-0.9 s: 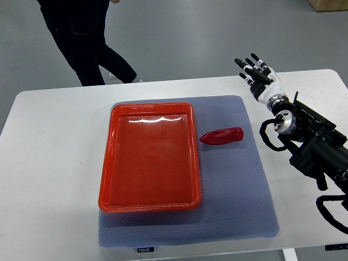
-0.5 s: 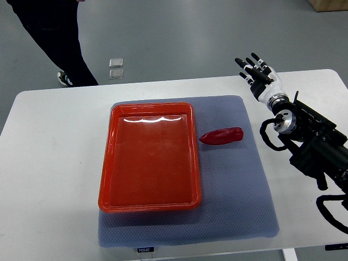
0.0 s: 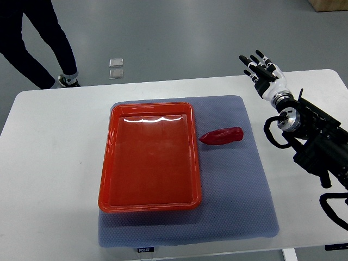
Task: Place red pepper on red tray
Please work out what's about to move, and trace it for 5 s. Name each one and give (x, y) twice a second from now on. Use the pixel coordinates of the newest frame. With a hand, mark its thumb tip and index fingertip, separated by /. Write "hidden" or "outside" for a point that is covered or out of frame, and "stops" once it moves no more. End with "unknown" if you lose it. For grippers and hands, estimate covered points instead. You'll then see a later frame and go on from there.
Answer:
red pepper: (222, 136) (222, 136) (222, 136) (222, 136) (222, 136) (222, 136) (222, 136) (222, 136) (221, 128) (200, 114) (169, 132)
five-fingered robot hand: (240, 57)/(257, 52) (241, 52)/(258, 44) (223, 71)/(233, 46) (211, 107)/(205, 76) (216, 137)/(197, 108) (233, 144)/(214, 116) (238, 145)/(220, 122) (234, 144)/(219, 127) (232, 131)/(220, 119) (212, 117)/(200, 104) (182, 135)/(169, 122)

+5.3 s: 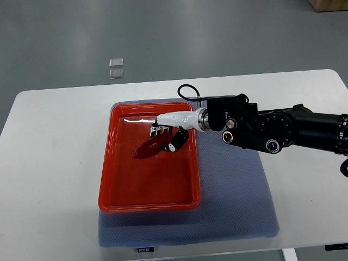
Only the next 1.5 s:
five-fingered robot hand: (165, 148)/(152, 136) (165, 153)/(148, 132) (164, 121)/(151, 87) (186, 79)/(191, 51)

